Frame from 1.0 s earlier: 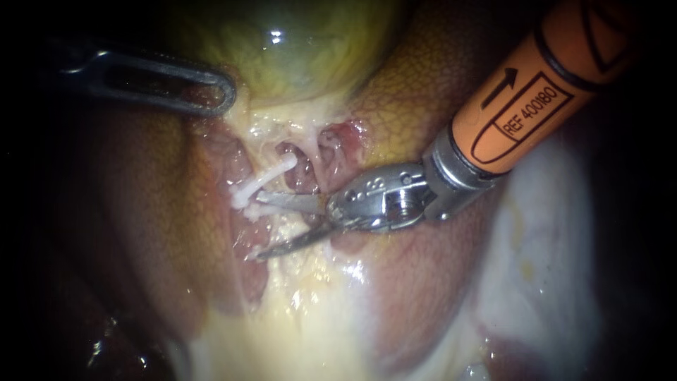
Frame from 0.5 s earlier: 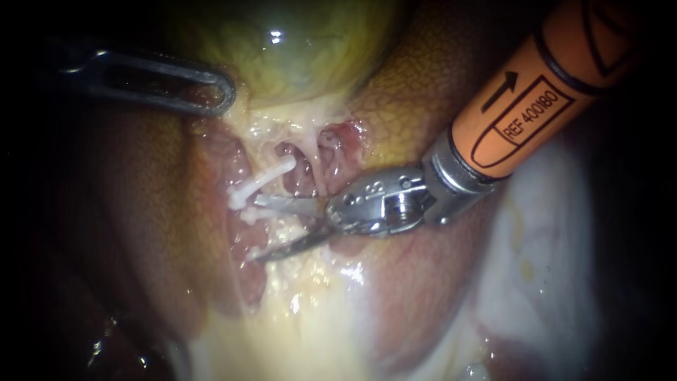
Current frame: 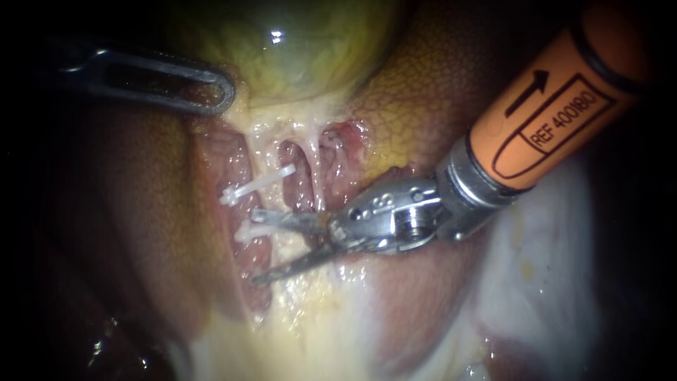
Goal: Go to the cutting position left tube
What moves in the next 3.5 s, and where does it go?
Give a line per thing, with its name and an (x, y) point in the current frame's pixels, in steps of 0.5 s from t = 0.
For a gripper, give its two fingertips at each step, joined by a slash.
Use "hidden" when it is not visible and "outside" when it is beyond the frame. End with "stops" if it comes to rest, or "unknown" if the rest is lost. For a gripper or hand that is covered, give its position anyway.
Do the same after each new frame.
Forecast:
white surgical clip: (257, 185) (259, 186) (259, 186) (259, 186) (259, 186) (256, 186) (245, 187) (235, 187)
white surgical clip: (269, 228) (269, 233) (269, 233) (269, 233) (269, 233) (266, 234) (255, 237) (241, 240)
white surgical clip: (284, 267) (286, 272) (286, 272) (286, 272) (286, 272) (282, 274) (271, 276) (261, 277)
thick cream-colored tissue tube: (270, 205) (270, 208) (270, 208) (270, 208) (270, 208) (267, 208) (256, 208) (244, 207)
right gripper (curved scissors): (252, 215)/(253, 280) (287, 214)/(293, 284) (286, 210)/(291, 269) (286, 206)/(288, 255) (286, 202)/(286, 240) (246, 206)/(248, 247) (193, 212)/(210, 255) (164, 218)/(185, 262)

